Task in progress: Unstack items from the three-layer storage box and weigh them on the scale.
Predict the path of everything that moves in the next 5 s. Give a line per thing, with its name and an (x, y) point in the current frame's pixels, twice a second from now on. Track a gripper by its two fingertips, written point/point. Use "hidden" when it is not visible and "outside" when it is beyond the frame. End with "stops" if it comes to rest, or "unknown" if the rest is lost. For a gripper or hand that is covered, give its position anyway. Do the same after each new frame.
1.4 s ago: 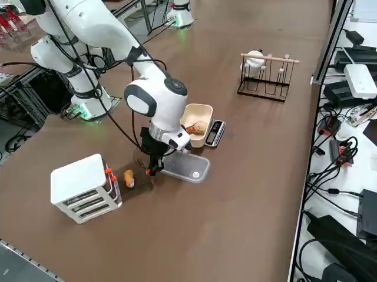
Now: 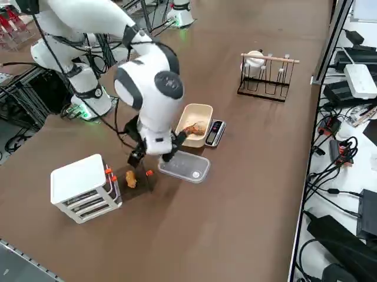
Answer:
orange toy food piece: (131, 179) hidden hidden hidden hidden hidden (147, 152) (166, 137) (186, 122) hidden hidden
gripper: (134, 166)/(148, 150) (118, 180)/(133, 168) (123, 182)/(138, 170) (123, 183)/(138, 171) (125, 185)/(139, 173) (129, 183)/(137, 176) (131, 171)/(139, 164) (163, 135)/(170, 129) (191, 115)/(200, 109) (181, 121)/(199, 110) (162, 136)/(166, 128)

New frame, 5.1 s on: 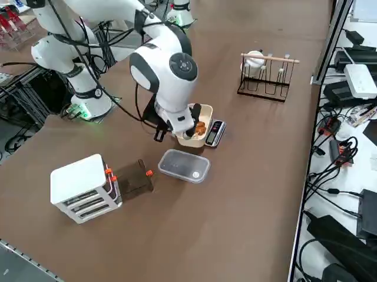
dark translucent drawer with red handle: (133, 180) (133, 180) (133, 180) (125, 184) (111, 190) (103, 193) stops
gripper: (159, 139)/(161, 135) (155, 151)/(155, 151) (154, 162)/(154, 162) (148, 169)/(148, 168) (129, 178)/(129, 178) (121, 182)/(121, 182) (120, 182)/(120, 182) (119, 182)/(119, 181) (129, 161)/(129, 160) (149, 138)/(155, 130) (169, 117)/(182, 97)

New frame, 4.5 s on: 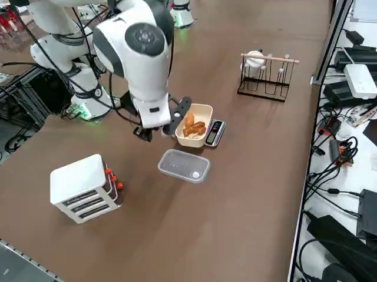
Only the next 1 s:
gripper: (149, 138)/(155, 130) (169, 117)/(182, 97) (193, 64)/(206, 51)

